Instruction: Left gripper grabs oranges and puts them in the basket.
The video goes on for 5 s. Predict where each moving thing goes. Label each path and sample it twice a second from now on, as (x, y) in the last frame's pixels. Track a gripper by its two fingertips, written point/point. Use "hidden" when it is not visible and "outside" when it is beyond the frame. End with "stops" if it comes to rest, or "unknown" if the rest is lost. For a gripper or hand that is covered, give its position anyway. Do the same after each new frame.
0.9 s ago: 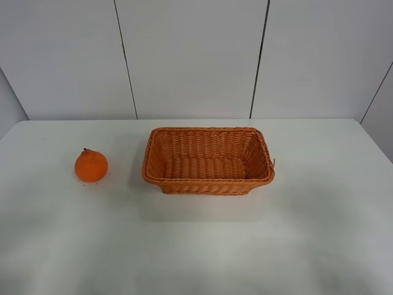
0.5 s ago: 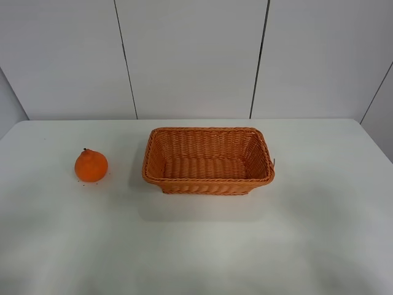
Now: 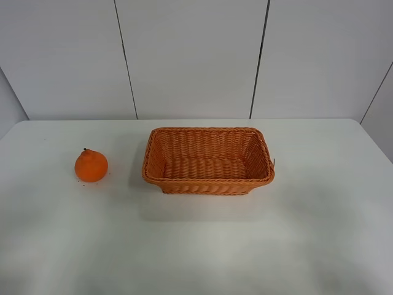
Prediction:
orange: (91, 166) (91, 166) (91, 166) (90, 166) (89, 167) (89, 167) (87, 165) (75, 141) (121, 128) (188, 127) (212, 155)
black robot gripper: outside outside (53, 157)/(16, 158) (81, 161)/(45, 160) (93, 169)/(60, 163) (100, 174)/(77, 164) (91, 169)/(80, 160) (78, 142)/(68, 135) (124, 130)/(112, 123) (190, 128)/(180, 122) (213, 154)/(205, 149)

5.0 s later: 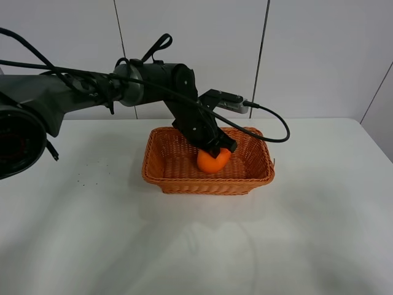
orange: (214, 157) (207, 162) (207, 162) (208, 163) (212, 165) stops
black robot gripper: (215, 157)/(207, 151) (208, 164)/(201, 156) (209, 165)/(201, 156) (215, 167)/(189, 150) (203, 136)/(169, 117) (119, 112)/(81, 94) (42, 91)/(1, 73) outside outside outside outside

